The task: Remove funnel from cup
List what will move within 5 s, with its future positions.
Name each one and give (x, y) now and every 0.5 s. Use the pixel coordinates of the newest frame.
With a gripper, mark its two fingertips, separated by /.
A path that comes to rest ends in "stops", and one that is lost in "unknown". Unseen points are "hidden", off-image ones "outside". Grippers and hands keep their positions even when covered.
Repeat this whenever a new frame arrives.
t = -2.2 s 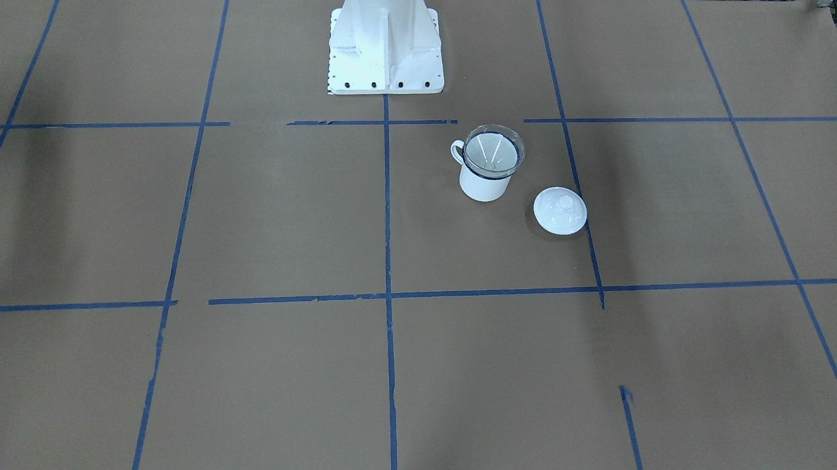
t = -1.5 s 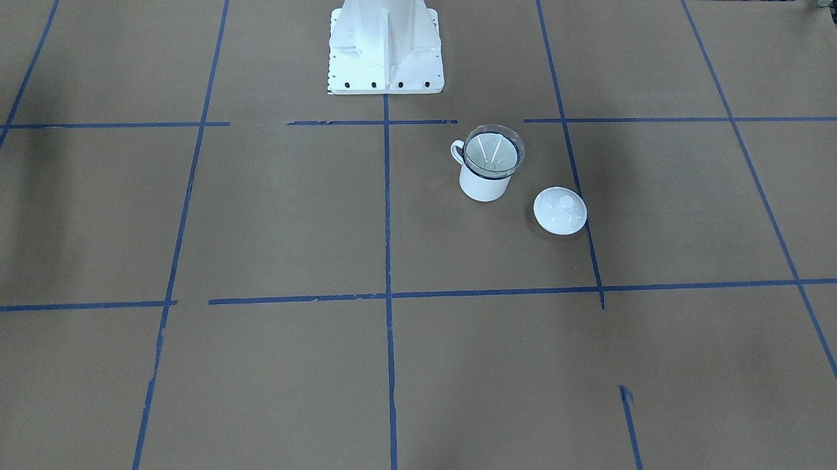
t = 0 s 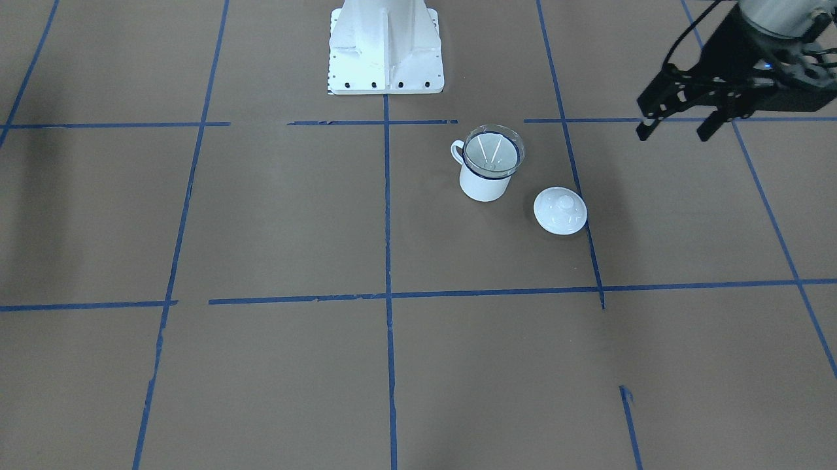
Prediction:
clear plastic funnel: (492, 158) (492, 158) (492, 158) (492, 158) (493, 158) (494, 158) (501, 157) (540, 161) (584, 166) (594, 234) (597, 308)
robot's left gripper: (699, 139)/(643, 138) (564, 125)/(514, 128) (520, 132)/(472, 138) (497, 141)/(452, 147) (490, 150)/(448, 156) (475, 158)/(461, 160) (473, 157)/(471, 158) (515, 152)/(513, 152) (553, 161)/(551, 161) (581, 238)/(580, 239) (599, 312)/(599, 313)

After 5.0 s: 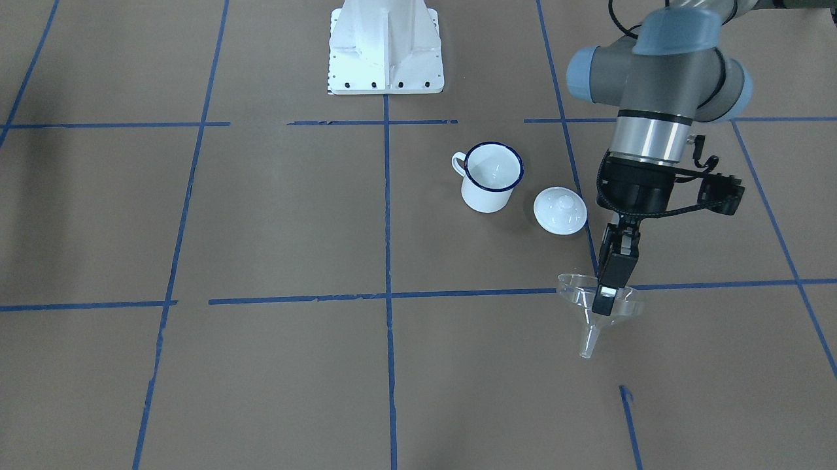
clear plastic funnel: (598, 307) (583, 317) (573, 326) stops
robot's left gripper: (601, 310)/(601, 311) (581, 323)/(582, 324) (575, 328)/(575, 329) (573, 332)/(573, 333) (579, 336)/(580, 337) (577, 327)/(580, 338) (578, 320)/(575, 334) (598, 279)/(590, 290) (604, 218)/(585, 225) (606, 192)/(574, 199) (601, 197)/(560, 202)

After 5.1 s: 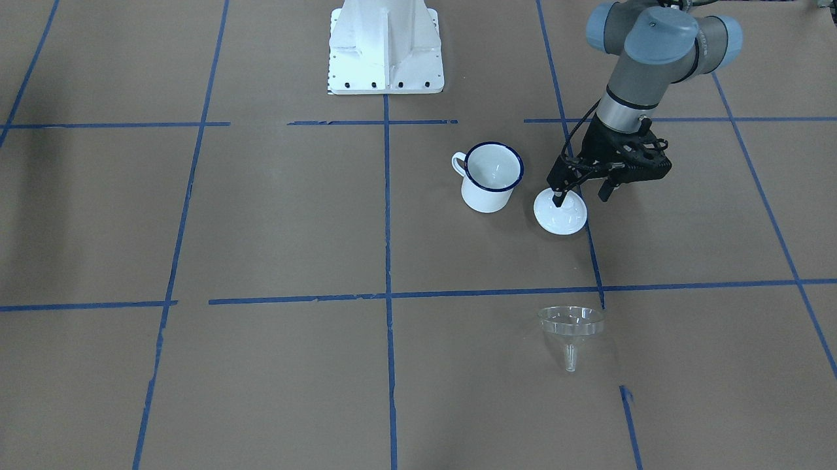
white round lid: (560, 210) (560, 210) (560, 210) (560, 210) (560, 210) (560, 210) (560, 210) (563, 201) (569, 169) (565, 146) (534, 153)
robot's left gripper: (601, 201)/(558, 205) (604, 211)/(562, 215) (603, 211)/(561, 216) (596, 208)/(554, 212) (588, 206)/(550, 209) (579, 205)/(550, 207) (572, 205)/(556, 206) (574, 199)/(558, 201) (593, 170)/(575, 172) (579, 129)/(560, 132) (533, 137)/(515, 141)

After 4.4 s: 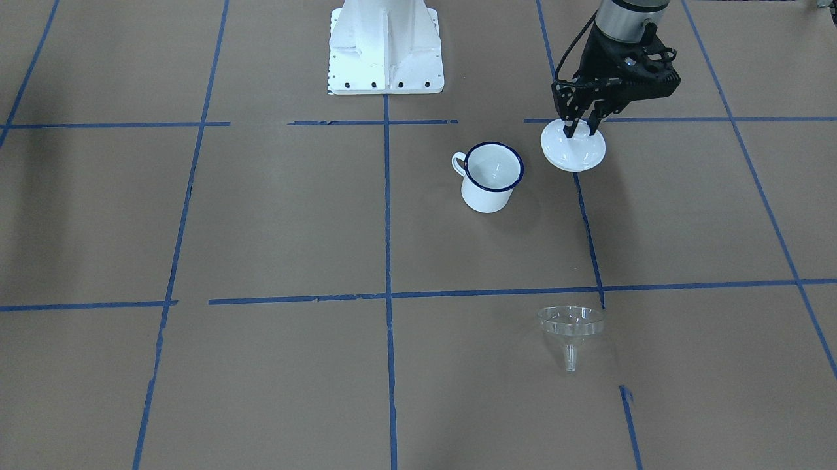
white round lid: (573, 145) (541, 151) (510, 158) (505, 161) (502, 165) (500, 167) stops
robot's left gripper: (588, 135)/(570, 137) (541, 132)/(523, 136) (522, 146)/(505, 150) (518, 154)/(500, 158) (515, 155)/(497, 158) (512, 158)/(495, 161) (512, 157)/(495, 161) (516, 154)/(491, 159) (526, 147)/(481, 157) (514, 151)/(468, 158) (507, 171)/(461, 177)

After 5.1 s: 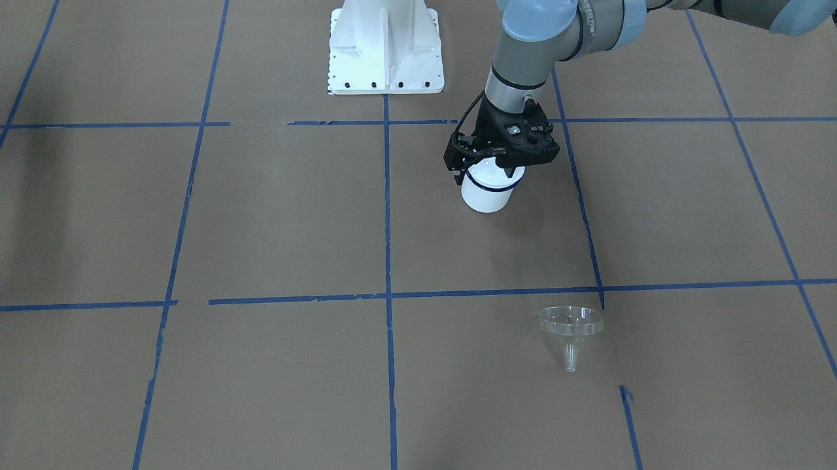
robot's left gripper: (507, 175)/(461, 181) (507, 182)/(462, 188) (507, 185)/(463, 192) (506, 185)/(461, 192) (522, 192)/(475, 197) (614, 219)/(559, 217) (748, 238)/(690, 232) outside/(811, 212) outside outside outside

